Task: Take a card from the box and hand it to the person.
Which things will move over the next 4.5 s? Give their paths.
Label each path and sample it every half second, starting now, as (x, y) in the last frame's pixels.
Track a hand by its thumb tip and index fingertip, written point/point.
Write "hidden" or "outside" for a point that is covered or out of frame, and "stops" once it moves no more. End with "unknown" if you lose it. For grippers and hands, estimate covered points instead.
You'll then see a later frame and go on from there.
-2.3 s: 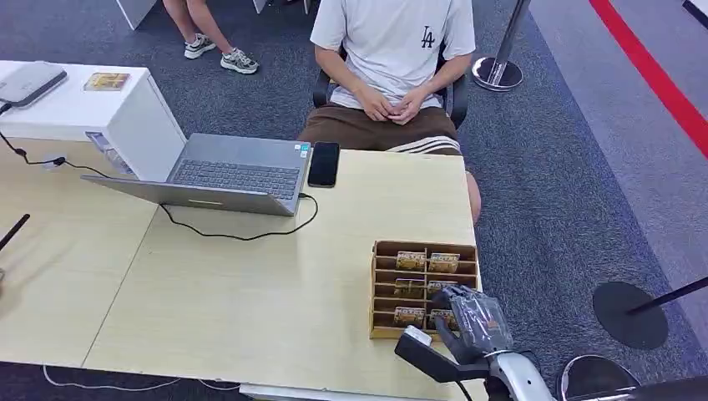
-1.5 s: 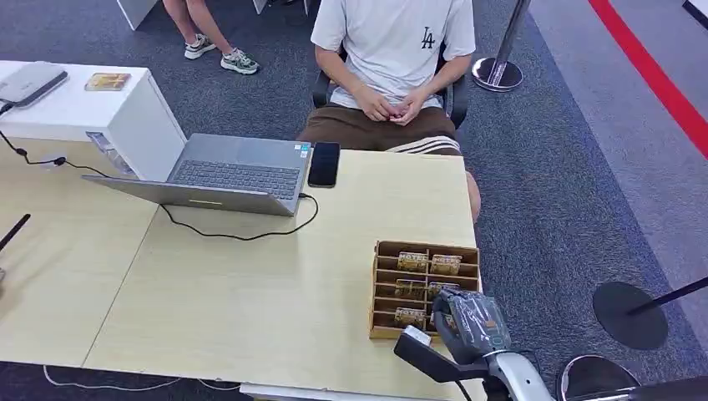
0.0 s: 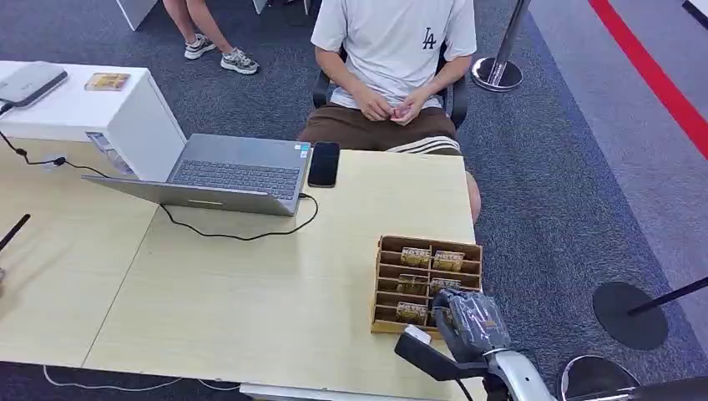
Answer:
gold printed card: (448, 316) (456, 307) (463, 298) (459, 287) (438, 245) (407, 197) (390, 185) (385, 187) stops
robot hand: (438, 311)/(437, 305) (448, 294)/(443, 287) (457, 276)/(448, 269) (454, 264)/(442, 257) (433, 223)/(421, 217) (402, 177)/(391, 171) (387, 165)/(375, 161) stops
human hand on the left: (394, 112)/(386, 119) (392, 112)/(384, 118) (391, 112)/(382, 117) (396, 138)/(388, 150) (400, 184)/(383, 200) (390, 203)/(374, 225) (376, 198)/(366, 223) (369, 195)/(359, 218) stops
human hand on the right: (397, 109)/(392, 117) (398, 109)/(392, 117) (398, 109)/(393, 117) (409, 117)/(405, 125) (422, 137)/(428, 144) (426, 148)/(437, 155) stops

